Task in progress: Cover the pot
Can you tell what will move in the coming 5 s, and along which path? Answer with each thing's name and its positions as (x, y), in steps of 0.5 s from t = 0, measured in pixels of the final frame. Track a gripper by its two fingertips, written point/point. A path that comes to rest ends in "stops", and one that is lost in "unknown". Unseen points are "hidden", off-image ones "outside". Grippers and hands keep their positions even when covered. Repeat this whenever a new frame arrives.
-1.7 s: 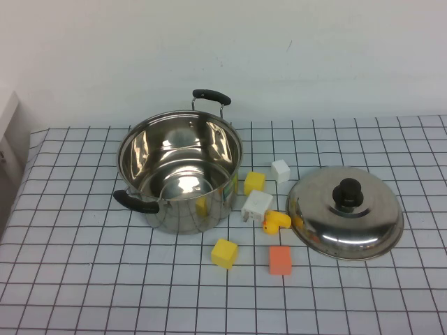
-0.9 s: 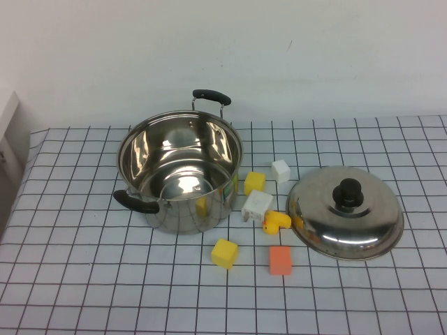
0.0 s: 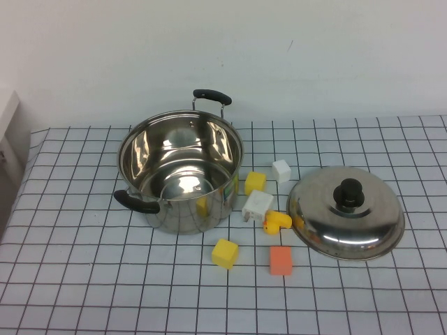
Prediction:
steel lid with black knob: (346, 212) (346, 212) (346, 212) (346, 212) (346, 212) (346, 212) (347, 212) (355, 203) (368, 177) (313, 115) (230, 112)
robot's right gripper: outside outside outside (362, 112)/(402, 106) (332, 153)/(365, 149) (333, 181)/(365, 178) (336, 191)/(362, 188) (354, 185)/(374, 183) (363, 145)/(385, 140) (323, 75)/(345, 65) (209, 70)/(227, 60)

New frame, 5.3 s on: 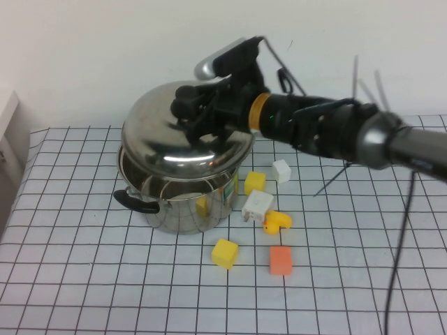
steel lid with black knob: (188, 131) (186, 150) (184, 154) (183, 154) stops
robot's right gripper: (178, 104)/(194, 94) (175, 125)/(190, 115) (171, 130)/(186, 119) (166, 128)/(180, 116) (166, 134)/(181, 123) (168, 132)/(183, 121) (168, 132)/(182, 121) (161, 110)/(186, 90) (192, 43)/(192, 42) (321, 77)/(322, 77) outside

